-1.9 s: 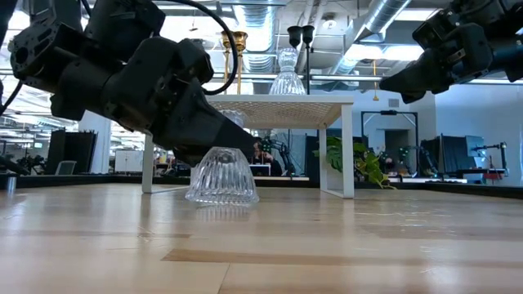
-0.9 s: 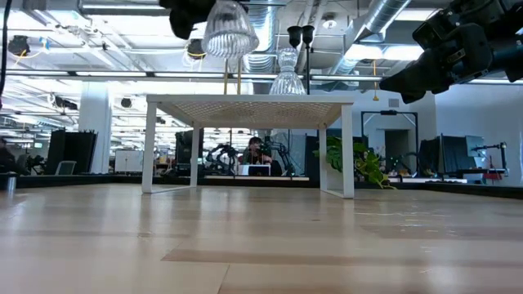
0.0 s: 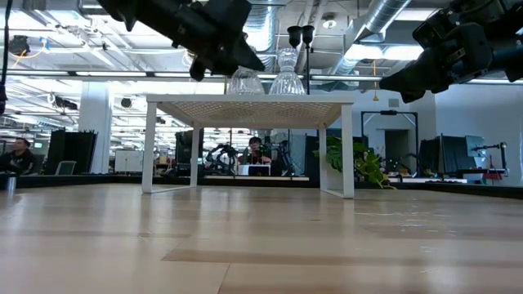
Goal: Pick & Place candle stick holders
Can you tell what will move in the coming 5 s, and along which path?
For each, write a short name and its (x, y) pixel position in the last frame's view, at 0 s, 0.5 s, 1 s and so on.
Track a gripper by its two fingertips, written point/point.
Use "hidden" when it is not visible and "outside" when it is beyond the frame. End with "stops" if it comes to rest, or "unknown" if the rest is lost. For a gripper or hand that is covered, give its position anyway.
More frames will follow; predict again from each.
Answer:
robot's left gripper: (253, 71)/(259, 67) (254, 78)/(261, 73) (253, 78)/(261, 74) (250, 79)/(264, 74) (250, 77)/(266, 70) (248, 47)/(262, 34) (234, 21)/(245, 4) (227, 6)/outside (220, 28)/(220, 28) (238, 42)/(238, 42) (244, 56)/(244, 56)

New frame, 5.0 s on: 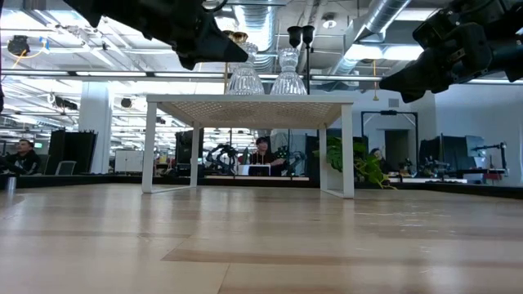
robot's left gripper: (244, 55)/(244, 55) (245, 63)/(245, 63) (246, 58)/(246, 58) outside outside (139, 2)/(139, 2) (135, 24)/(135, 24) (126, 46)/(126, 46) (104, 63)/(103, 63) (73, 62)/(72, 62) (73, 77)/(72, 77)
robot's right gripper: (379, 85)/(379, 85) (379, 85)/(379, 85) (379, 85)/(379, 85) (379, 85)/(379, 85) (380, 74)/(380, 74) (393, 62)/(393, 62) (406, 51)/(406, 51) (420, 41)/(420, 41) stops

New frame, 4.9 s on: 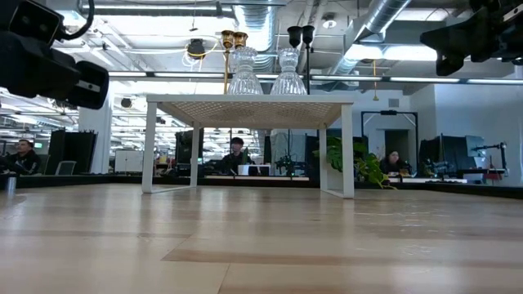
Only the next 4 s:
robot's right gripper: (420, 40)/(420, 40) (420, 40)/(420, 40) (419, 49)/(419, 49) (410, 52)/(410, 52) (410, 60)/(410, 60) (408, 76)/(408, 76) stops

